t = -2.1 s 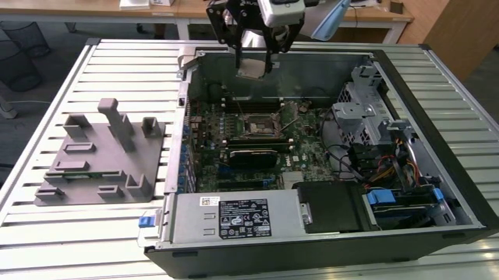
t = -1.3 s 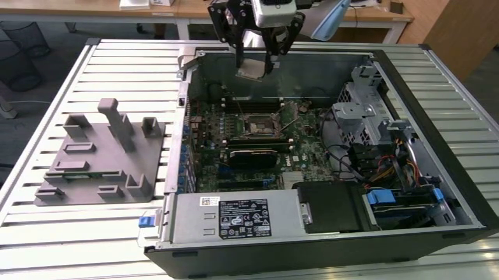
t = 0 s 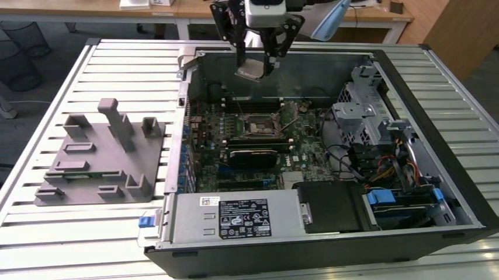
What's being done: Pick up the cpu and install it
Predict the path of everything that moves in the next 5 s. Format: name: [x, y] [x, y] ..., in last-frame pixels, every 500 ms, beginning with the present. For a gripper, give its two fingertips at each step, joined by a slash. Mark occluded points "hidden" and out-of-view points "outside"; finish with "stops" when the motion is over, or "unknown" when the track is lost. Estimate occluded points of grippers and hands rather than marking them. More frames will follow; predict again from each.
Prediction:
gripper: [265, 77]/[243, 70] [265, 78]/[243, 70] [264, 80]/[244, 71] [264, 81]/[245, 71] [263, 82]/[245, 71] [262, 84]/[246, 72] [261, 85]/[247, 72] [261, 86]/[248, 73] [260, 87]/[248, 73] stops

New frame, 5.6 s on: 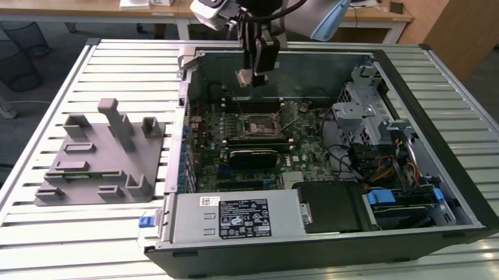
silver square CPU: [252, 77] [252, 78] [251, 79] [251, 80] [251, 81] [252, 82] [252, 84] [253, 85] [253, 87] stops
gripper: [257, 89]/[250, 75] [256, 90]/[250, 75] [256, 91]/[250, 77] [256, 93]/[250, 78] [255, 94]/[251, 79] [255, 95]/[251, 80] [255, 96]/[251, 82] [255, 98]/[252, 83] [256, 99]/[252, 84] [256, 101]/[253, 86] [256, 102]/[253, 88]

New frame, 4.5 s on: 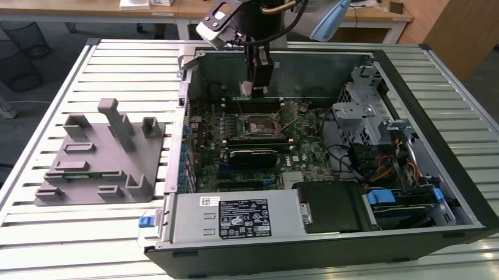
silver square CPU: [254, 89] [255, 91] [255, 92] [256, 94] [256, 96] [256, 97] [256, 98] [257, 99] [257, 100] stops
gripper: [256, 101]/[253, 86] [256, 102]/[253, 88] [257, 105]/[254, 90] [258, 106]/[255, 92] [258, 108]/[255, 93] [258, 108]/[255, 94] [258, 109]/[255, 95] [258, 111]/[254, 97] stops

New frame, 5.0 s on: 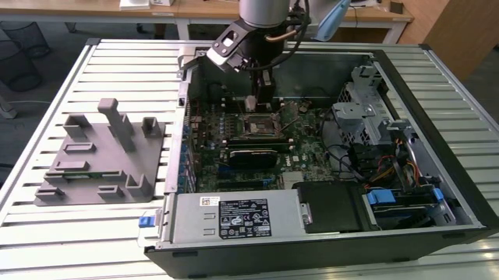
silver square CPU: [258, 103] [258, 104] [258, 105] [258, 106] [259, 107] [259, 108] [260, 110] [260, 111] stops
gripper: [260, 114]/[256, 100] [260, 116]/[256, 102] [260, 117]/[256, 103] [260, 117]/[256, 103] [259, 118]/[256, 104] [259, 119]/[256, 106] [260, 120]/[258, 107] [261, 122]/[258, 109] stops

